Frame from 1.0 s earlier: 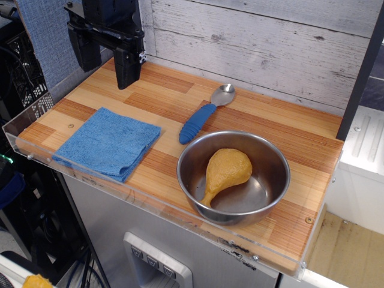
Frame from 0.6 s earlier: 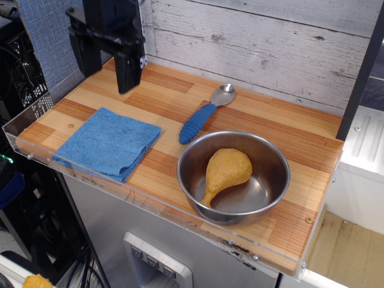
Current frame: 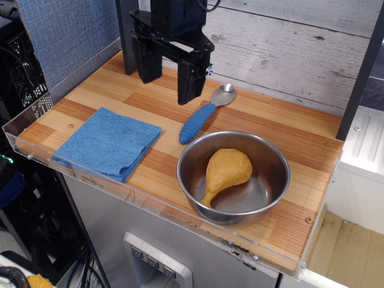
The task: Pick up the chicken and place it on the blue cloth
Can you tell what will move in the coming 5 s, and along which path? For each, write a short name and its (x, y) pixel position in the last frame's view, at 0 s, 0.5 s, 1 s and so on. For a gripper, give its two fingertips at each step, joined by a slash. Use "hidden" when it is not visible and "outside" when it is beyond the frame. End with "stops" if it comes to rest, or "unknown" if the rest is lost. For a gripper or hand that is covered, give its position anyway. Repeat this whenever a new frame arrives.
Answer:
yellow toy chicken drumstick: (226, 173) (226, 173) (226, 173) (226, 173) (226, 173) (201, 165) (194, 162) (165, 100) (122, 67) (117, 96) (112, 125)
stainless steel bowl: (233, 177) (233, 177) (233, 177) (233, 177) (233, 177) (192, 162) (182, 157) (184, 157) (185, 157) (180, 156) (175, 155)
black robot gripper: (151, 80)/(188, 101) (186, 104)/(219, 132) (193, 148)/(218, 182) (195, 154)/(221, 189) (202, 160)/(230, 193) (168, 168)/(191, 190) (160, 171)/(172, 186) (131, 116)/(144, 127) (88, 86)/(103, 97) (86, 114)/(102, 123) (85, 142)/(101, 150)

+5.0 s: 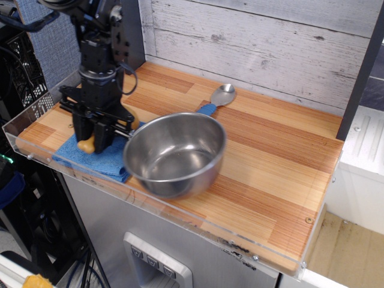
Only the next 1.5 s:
stainless steel bowl: (175, 155) (170, 153) (184, 156) (184, 156)
black robot gripper: (85, 142)/(101, 150) (75, 138)/(97, 148) (64, 117)/(97, 132) (45, 64)/(82, 77)

